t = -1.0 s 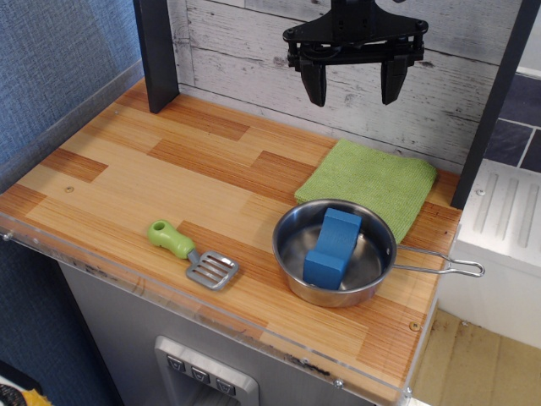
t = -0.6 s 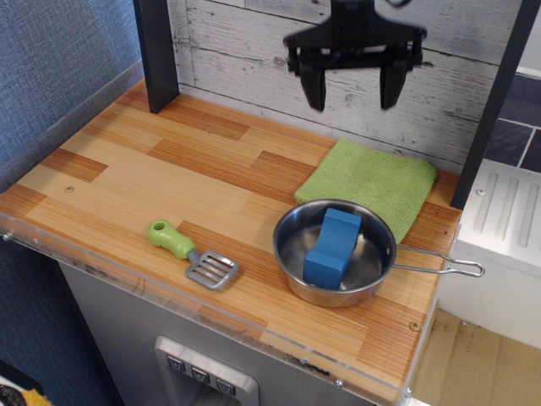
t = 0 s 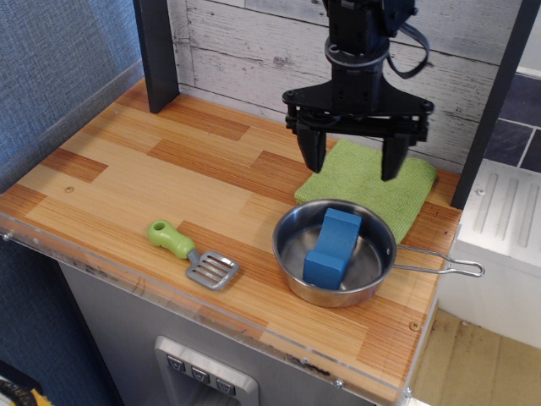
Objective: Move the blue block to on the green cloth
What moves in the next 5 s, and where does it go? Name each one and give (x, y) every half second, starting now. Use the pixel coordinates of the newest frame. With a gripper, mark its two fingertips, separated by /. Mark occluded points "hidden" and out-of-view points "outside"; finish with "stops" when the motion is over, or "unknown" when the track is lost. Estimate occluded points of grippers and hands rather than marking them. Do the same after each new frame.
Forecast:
blue block: (332, 249) (332, 249) (332, 249) (331, 249) (330, 250) (342, 229) (363, 194) (367, 152) (362, 137) (350, 165) (348, 175)
black robot gripper: (316, 172)/(387, 179) (308, 213)/(381, 229) (306, 242)/(375, 261) (301, 262)/(360, 279) (298, 271)/(347, 287) (311, 251)/(361, 264) (333, 216)/(386, 227) (339, 175)/(391, 182) (336, 158)/(385, 162) (326, 186)/(371, 191) (325, 198)/(369, 204)

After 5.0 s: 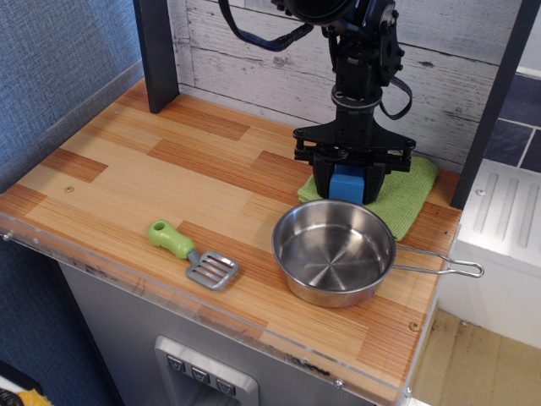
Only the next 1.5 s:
black robot gripper: (325, 198)/(369, 204) (324, 172)/(376, 177) (324, 146)/(384, 150) (323, 120)/(392, 124)

